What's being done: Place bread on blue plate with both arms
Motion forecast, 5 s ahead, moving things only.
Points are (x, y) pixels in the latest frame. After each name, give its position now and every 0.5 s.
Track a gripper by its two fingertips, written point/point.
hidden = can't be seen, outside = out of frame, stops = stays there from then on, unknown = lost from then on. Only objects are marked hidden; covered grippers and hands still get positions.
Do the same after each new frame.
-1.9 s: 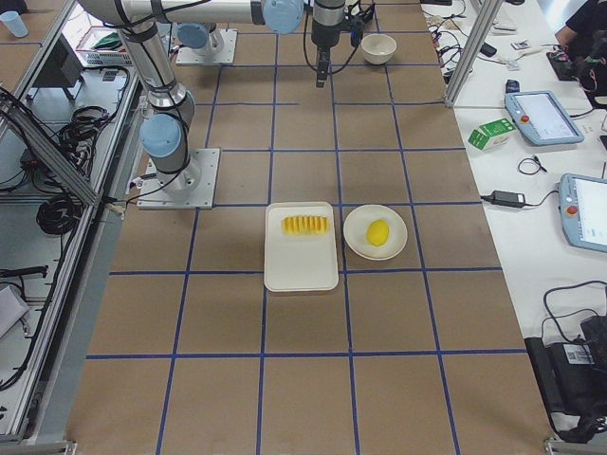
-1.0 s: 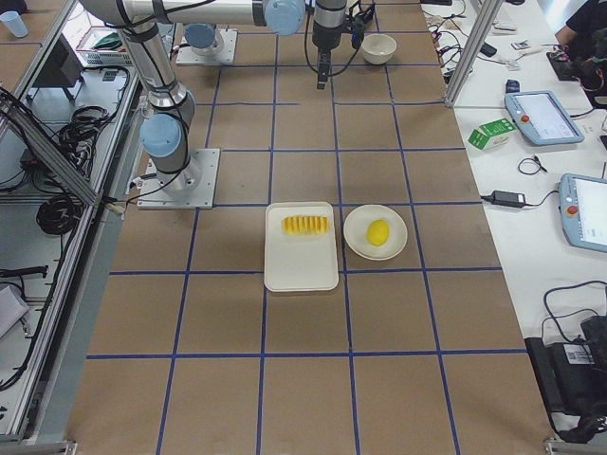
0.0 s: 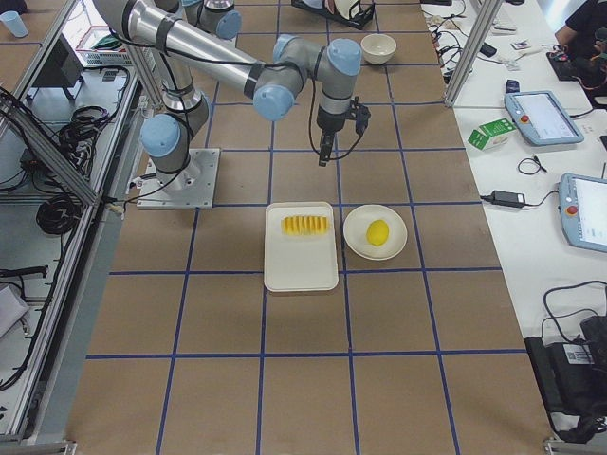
yellow ridged bread: (304, 225) (304, 225) (304, 225) (304, 225) (304, 225) (306, 219) (307, 210) (309, 201) (314, 179) (321, 145) (324, 122)
black robot gripper: (322, 166)/(322, 158) (315, 198)/(316, 189) (308, 228)/(309, 218) (310, 234)/(310, 223) (309, 237)/(310, 224) (310, 231)/(311, 219) (311, 219)/(312, 209) (312, 207)/(313, 199) (317, 183)/(318, 176) (323, 148)/(324, 142) (326, 126)/(327, 119)

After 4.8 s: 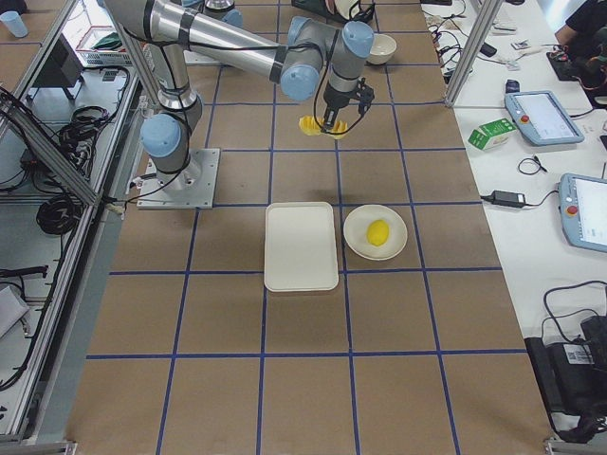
yellow ridged bread: (323, 126) (324, 113) (324, 101) (323, 101) (322, 99) (322, 91) (323, 86) (320, 88) (317, 90) (316, 93) (316, 97)
black robot gripper: (326, 130)/(327, 123) (326, 117)/(327, 111) (326, 105)/(327, 99) (325, 105)/(326, 99) (324, 102)/(325, 96) (325, 95)/(326, 89) (325, 89)/(326, 83) (322, 91)/(322, 85) (319, 93)/(319, 87) stops

